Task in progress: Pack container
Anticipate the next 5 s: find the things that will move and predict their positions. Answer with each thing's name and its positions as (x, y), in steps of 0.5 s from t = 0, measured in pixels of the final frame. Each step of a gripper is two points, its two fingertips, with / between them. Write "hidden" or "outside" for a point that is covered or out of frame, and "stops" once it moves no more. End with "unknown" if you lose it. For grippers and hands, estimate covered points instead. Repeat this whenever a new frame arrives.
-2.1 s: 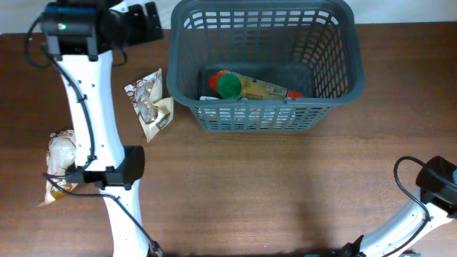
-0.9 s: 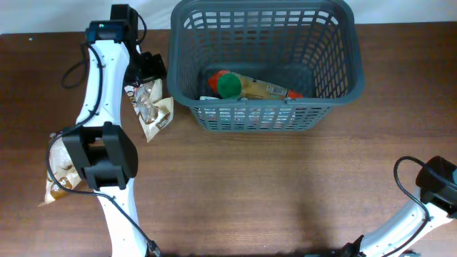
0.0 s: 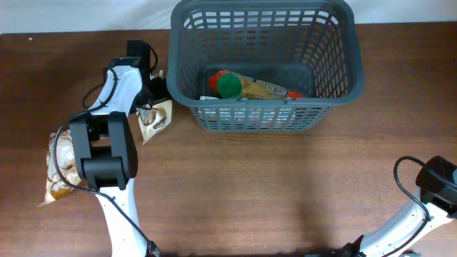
beige and brown snack bag: (151, 106) (151, 100) (129, 72) (103, 41) (158, 43) (225, 49) (280, 59) (283, 71) (281, 76) stops
robot's left gripper: (141, 108)/(169, 97) (156, 101)/(156, 101) (159, 98)/(159, 98) (104, 16)/(104, 16) outside (260, 25)/(260, 25) (265, 48)/(281, 72) (256, 21)/(280, 49) (118, 8)/(168, 19) (50, 63)/(101, 57) (58, 117)/(102, 111)

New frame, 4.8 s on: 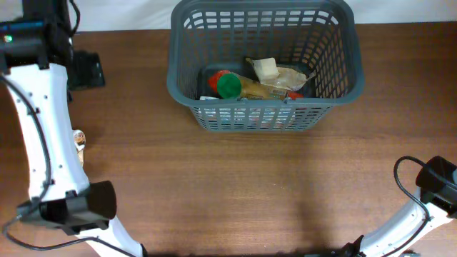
beige and brown snack bag: (64, 165) (64, 165) (64, 165) (64, 165) (64, 165) (64, 165) (64, 163) (64, 160) (66, 158) (69, 156) (58, 128)
robot's left gripper: (47, 91)/(94, 83) (60, 130)/(103, 123) (39, 147)/(86, 133) (57, 175)/(97, 160) (40, 177)/(78, 161) (45, 165)/(82, 157) (52, 164)/(86, 159) (51, 158)/(85, 152) (60, 154)/(83, 148) (72, 151)/(73, 151) (68, 125)/(68, 125)

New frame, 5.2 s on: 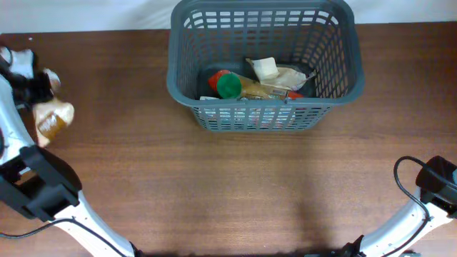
beige and brown snack bag: (50, 109) (106, 34) (232, 29) (261, 45) (269, 59) (275, 71) stops
robot's left gripper: (51, 93)/(51, 93) outside outside (271, 13)/(277, 20) outside/(280, 23) outside/(134, 4) (53, 6)/(110, 7) (52, 6)/(110, 7) outside/(70, 10) outside/(68, 83) (68, 154)/(116, 141)

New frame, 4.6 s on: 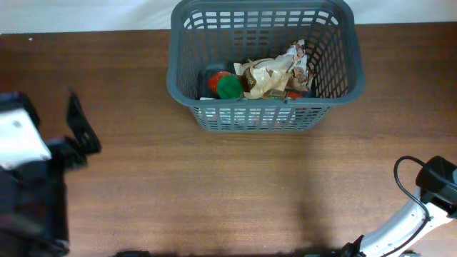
robot's left gripper: (11, 115)/(77, 100) (78, 159)/(123, 147) (105, 174)/(144, 165) (114, 178)/(151, 170) (118, 180)/(153, 172) (117, 176)/(154, 170) (120, 171)/(159, 174) stops
robot's right gripper: outside outside outside outside outside outside outside outside outside outside (424, 17)/outside

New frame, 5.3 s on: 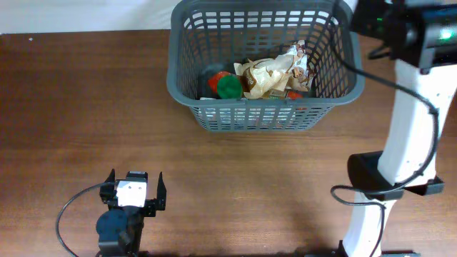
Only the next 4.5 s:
robot's right gripper: (360, 11)/(410, 20) (399, 3)/outside (408, 94)/outside (364, 137)/(407, 147) (340, 151)/(381, 154) (334, 154)/(373, 157) (329, 155)/(366, 156) (322, 158)/(360, 154) stops

